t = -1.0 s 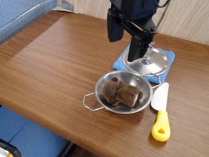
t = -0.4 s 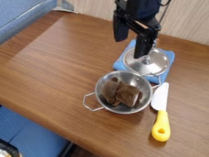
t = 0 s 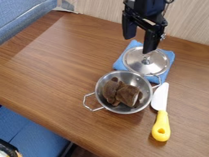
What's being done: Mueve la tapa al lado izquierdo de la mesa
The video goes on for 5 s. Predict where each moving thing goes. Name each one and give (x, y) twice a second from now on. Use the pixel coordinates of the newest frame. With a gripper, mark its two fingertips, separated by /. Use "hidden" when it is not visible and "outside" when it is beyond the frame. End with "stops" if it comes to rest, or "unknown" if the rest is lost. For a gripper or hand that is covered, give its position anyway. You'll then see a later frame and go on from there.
round steel lid: (146, 61) (146, 61) (146, 61) (146, 61) (142, 54) (131, 34) (111, 26) (96, 24) (89, 30) (85, 33) (85, 34)
black robot gripper: (130, 38)/(148, 52) (135, 45)/(151, 59) (139, 54)/(151, 64) (142, 59)/(148, 64) (138, 51)/(144, 56) (127, 32)/(133, 36) (107, 24)/(112, 28) (92, 23)/(97, 26) (85, 29)/(90, 32) (79, 27)/(87, 31) (74, 19)/(88, 25)

